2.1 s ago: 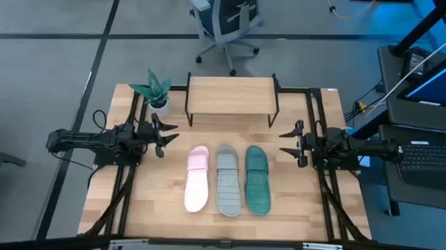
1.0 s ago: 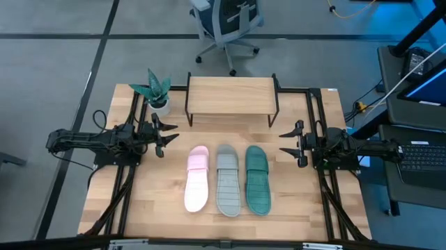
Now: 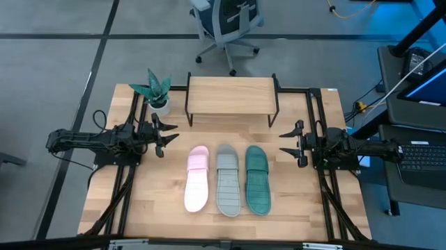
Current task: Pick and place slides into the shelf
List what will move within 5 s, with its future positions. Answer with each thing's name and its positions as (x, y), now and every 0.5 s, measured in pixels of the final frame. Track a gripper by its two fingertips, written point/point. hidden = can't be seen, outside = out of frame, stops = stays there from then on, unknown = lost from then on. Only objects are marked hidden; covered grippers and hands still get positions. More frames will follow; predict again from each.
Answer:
robot's left gripper: (179, 127)/(180, 134) (179, 127)/(180, 134) (179, 127)/(180, 134) (179, 127)/(180, 134) (178, 127)/(180, 134) (177, 126)/(177, 134) (184, 125)/(184, 133) (193, 135)/(193, 143) (193, 143)/(192, 152) (197, 149)/(197, 157) (196, 163)/(195, 171)
robot's right gripper: (280, 148)/(279, 137) (279, 148)/(279, 137) (279, 148)/(279, 137) (280, 148)/(279, 137) (280, 149)/(279, 138) (282, 142)/(282, 131) (280, 140)/(279, 128) (274, 153)/(272, 141) (275, 155)/(273, 142) (266, 159)/(266, 146) (262, 177)/(262, 164)

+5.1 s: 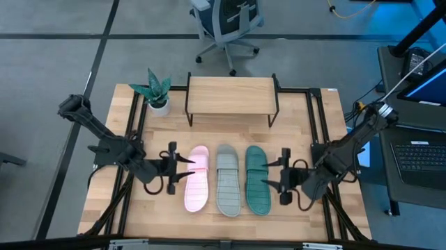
robot's right gripper: (261, 180)/(261, 167) (258, 184)/(259, 172) (259, 184)/(260, 173) (258, 177)/(259, 166) (256, 174)/(258, 164) (256, 173)/(258, 162) (257, 168)/(259, 158) (254, 164)/(258, 155) (254, 164)/(256, 155) (254, 164)/(256, 158) (254, 164)/(255, 160)

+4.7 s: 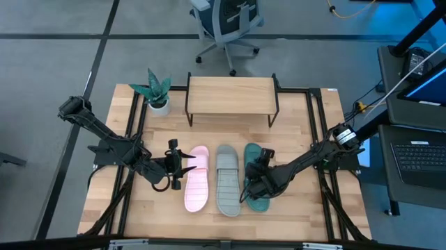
green slide sandal: (256, 178) (256, 178) (256, 178) (255, 178) (256, 178) (259, 178) (259, 177) (260, 176) (258, 171) (255, 163) (255, 147)
robot's right gripper: (254, 164)/(255, 159) (254, 163)/(255, 160) (254, 162)/(254, 161) (255, 162)/(255, 162) (255, 163)/(255, 163) (258, 161)/(258, 161) (256, 161)/(256, 161) (258, 157)/(258, 157) (255, 152)/(255, 152) (253, 142)/(253, 142) (254, 125)/(254, 125)

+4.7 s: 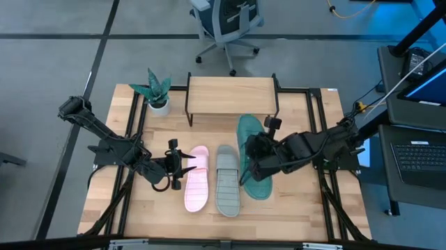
green slide sandal: (254, 157) (256, 140) (258, 123) (262, 107) (263, 97) (265, 96) (263, 98) (262, 99) stops
robot's right gripper: (252, 136)/(252, 136) (255, 119)/(255, 119) (259, 102)/(259, 102) (260, 87)/(260, 87) (261, 82)/(261, 82) (263, 81)/(263, 81) (261, 85)/(261, 85) (261, 86)/(261, 86) (262, 85)/(262, 85) (261, 88)/(261, 86) (261, 89)/(262, 87)

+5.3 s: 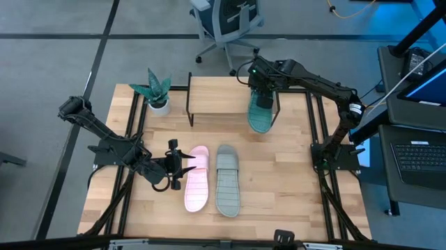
robot's left gripper: (196, 158)/(197, 166) (196, 158)/(197, 166) (196, 158)/(197, 166) (196, 158)/(197, 166) (196, 158)/(197, 166) (196, 163)/(196, 172) (195, 170)/(195, 179) (194, 173)/(193, 181) (185, 163)/(184, 171) (180, 161)/(179, 168) (181, 161)/(179, 168)
robot's right gripper: (261, 91)/(262, 85) (260, 93)/(262, 83) (260, 92)/(262, 82) (257, 92)/(261, 82) (254, 106)/(257, 94) (252, 148)/(255, 136) (253, 175)/(255, 163) (250, 182)/(251, 170) (238, 172)/(239, 160) (230, 170)/(232, 159) (230, 178)/(231, 167)

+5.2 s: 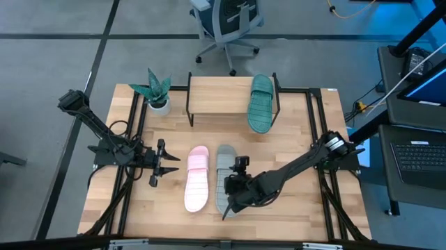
robot's right gripper: (230, 178)/(230, 168) (227, 174)/(228, 165) (226, 171)/(227, 161) (226, 171)/(227, 162) (227, 170)/(228, 161) (226, 169)/(228, 160) (226, 168)/(228, 161) (227, 167)/(228, 161) (226, 168)/(228, 158) (225, 164)/(227, 155) (224, 159)/(228, 152)

